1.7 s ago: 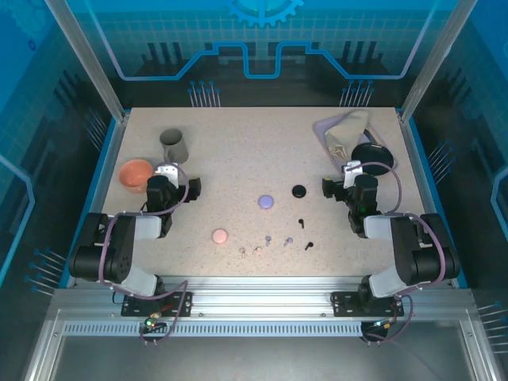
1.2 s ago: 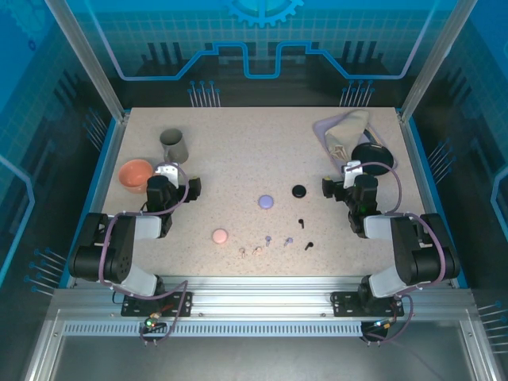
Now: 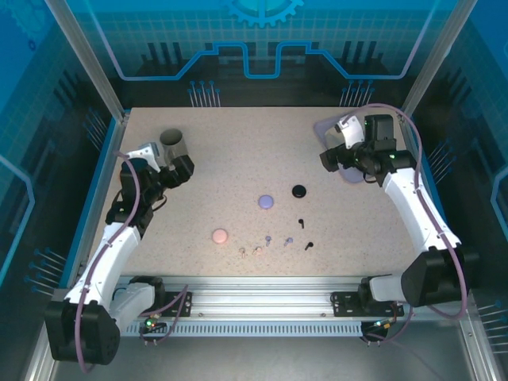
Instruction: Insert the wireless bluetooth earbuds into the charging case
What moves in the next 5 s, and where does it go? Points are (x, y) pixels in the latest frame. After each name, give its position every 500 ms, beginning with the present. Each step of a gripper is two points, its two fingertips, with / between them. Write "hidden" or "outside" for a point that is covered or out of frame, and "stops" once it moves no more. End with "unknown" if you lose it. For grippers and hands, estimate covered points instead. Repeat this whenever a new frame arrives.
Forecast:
black charging case: (299, 191) (299, 191) (299, 191) hidden (299, 191) (299, 191) (299, 191) (299, 192) (298, 192) (294, 190) (288, 186)
robot's left gripper: (164, 168)/(187, 159) (174, 174)/(196, 166) (175, 175)/(196, 166) (176, 176)/(197, 168) (176, 177)/(197, 168) (176, 178)/(197, 169) (176, 178)/(197, 168) (176, 178)/(197, 168) (177, 178)/(198, 169) (200, 178)/(216, 171) (235, 177)/(246, 172)
robot's right gripper: (325, 155)/(352, 142) (315, 188)/(330, 167) (309, 203)/(316, 181) (300, 197)/(306, 177) (292, 201)/(306, 184) (289, 203)/(305, 189) (291, 201)/(306, 190) (292, 200)/(304, 191) (293, 199)/(303, 192) (293, 199)/(301, 190) (286, 190)/(293, 179)

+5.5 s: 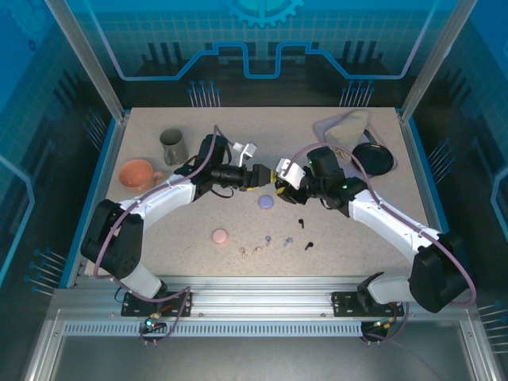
black charging case: (282, 183) (281, 183) (280, 181) (279, 177) (274, 175) (269, 172) (269, 172) (269, 173) (268, 174) stops
robot's left gripper: (265, 183)/(275, 180) (278, 187)/(283, 185) (280, 187)/(282, 187) (272, 175)/(274, 176) (265, 168)/(267, 170) (264, 171)/(266, 175) (265, 172)/(266, 176) (266, 174)/(267, 178) stops
robot's right gripper: (279, 190)/(285, 178) (278, 190)/(284, 179) (276, 196)/(284, 178) (288, 185)/(305, 160) (297, 188)/(312, 164) (286, 181)/(289, 159) (277, 180)/(276, 166) (275, 177)/(274, 171) stops

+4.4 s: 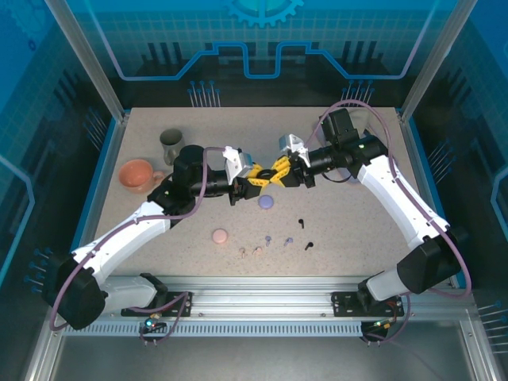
robot's left gripper: (266, 174)/(268, 182) (267, 175)/(268, 181) (267, 177)/(269, 184) (269, 176)/(270, 183) (270, 174)/(272, 180) (271, 174)/(272, 181) (271, 175)/(272, 181) (271, 176)/(272, 182) (271, 177)/(273, 183) (264, 175)/(266, 181) (253, 173)/(256, 180)
robot's right gripper: (273, 179)/(272, 174) (273, 179)/(273, 174) (274, 181)/(274, 176) (282, 190)/(281, 166) (287, 194)/(291, 160) (281, 186)/(286, 152) (276, 178)/(281, 148) (277, 172)/(282, 142) (281, 166)/(289, 136) (308, 153)/(334, 135) (307, 191)/(331, 190)

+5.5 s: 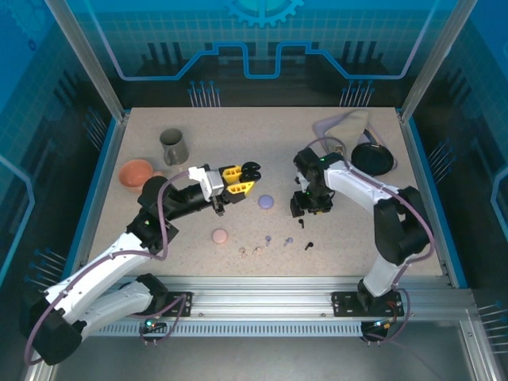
black charging case: (251, 172) (250, 172) (250, 172) (250, 173) (251, 173) (252, 173) (257, 171) (270, 170) (274, 168) stops
black earbud: (302, 223) (302, 223) (302, 223) (302, 223) (302, 223) (302, 221) (302, 210) hidden hidden hidden hidden
robot's left gripper: (250, 174)/(253, 181) (250, 174)/(252, 181) (250, 174)/(252, 181) (250, 175)/(253, 182) (250, 175)/(253, 182) (250, 175)/(253, 182) (256, 173)/(259, 179) (270, 173)/(273, 178) (275, 169)/(277, 175) stops
robot's right gripper: (298, 216)/(314, 213) (293, 220)/(307, 218) (295, 223)/(306, 222) (296, 223)/(304, 222) (297, 223)/(303, 222) (300, 224)/(305, 223) (299, 199)/(304, 198) (302, 169)/(306, 168) (287, 162)/(291, 161) (276, 160)/(280, 159) (277, 164)/(280, 162)

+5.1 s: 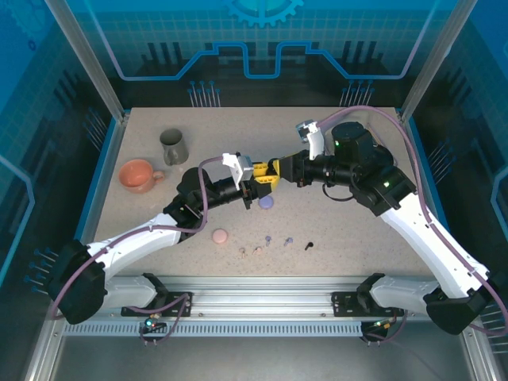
black charging case: (275, 168) (275, 168) (273, 168) (270, 168) (266, 168) (262, 170) (259, 173) stops
robot's left gripper: (275, 171)/(278, 176) (276, 171)/(278, 176) (276, 170)/(279, 176) (276, 170)/(279, 176) (270, 168)/(272, 173) (262, 173)/(265, 179) (258, 175)/(261, 181) stops
robot's right gripper: (276, 164)/(280, 162) (274, 167)/(278, 165) (273, 168)/(278, 166) (276, 168)/(288, 162) (309, 170)/(337, 168) (311, 224)/(328, 237) (305, 238)/(318, 244) (305, 241)/(316, 246) stops

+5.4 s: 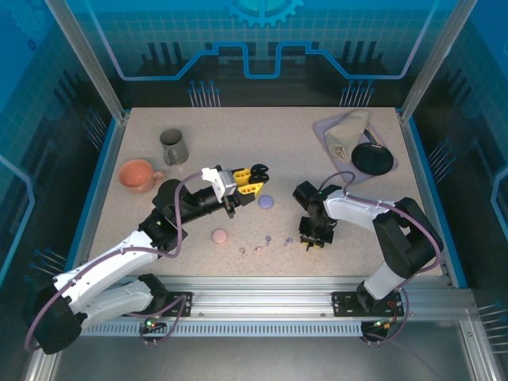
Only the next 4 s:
black charging case: (259, 174) (261, 174) (266, 175) (275, 175) stops
black earbud: (256, 179) (258, 179) (263, 180) (272, 180) stops
robot's left gripper: (259, 176)/(261, 183) (259, 177)/(262, 183) (264, 177)/(267, 183) (274, 178)/(277, 183) (279, 177)/(281, 182) stops
robot's right gripper: (308, 244)/(313, 245) (308, 243)/(313, 244) (312, 218)/(317, 220) (314, 178)/(318, 179) (297, 170)/(301, 169) (289, 165)/(292, 165) (288, 168)/(292, 167) stops

